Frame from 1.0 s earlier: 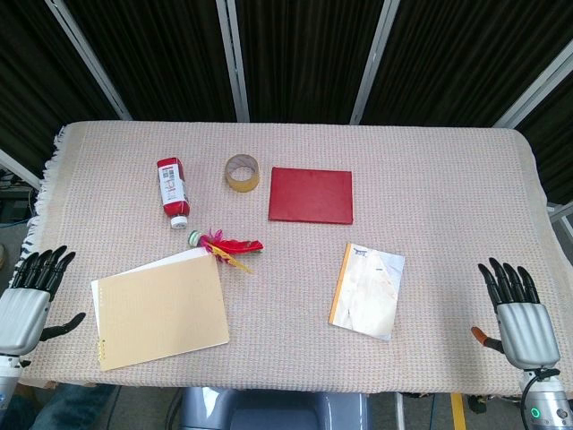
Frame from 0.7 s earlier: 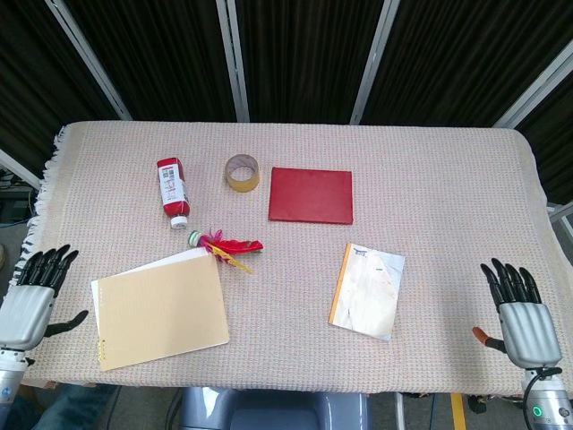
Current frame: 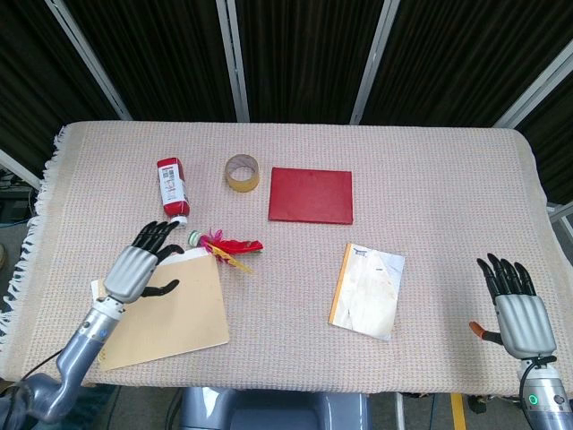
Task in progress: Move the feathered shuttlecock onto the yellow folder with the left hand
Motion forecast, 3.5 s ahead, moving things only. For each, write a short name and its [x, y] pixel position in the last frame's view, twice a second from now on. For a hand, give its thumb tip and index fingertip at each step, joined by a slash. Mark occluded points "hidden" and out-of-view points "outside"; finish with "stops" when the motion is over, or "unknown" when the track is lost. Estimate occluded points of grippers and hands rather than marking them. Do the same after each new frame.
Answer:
feathered shuttlecock: [223, 247] [223, 247] [223, 247] [217, 243] [185, 244] [139, 254] stops
left hand: [178, 281]/[183, 252] [218, 277]/[226, 250] [244, 273]/[250, 256] [233, 260]/[236, 251] [179, 255]/[178, 249] [133, 253]/[138, 236] [133, 260]/[118, 213] [65, 300]/[46, 243]

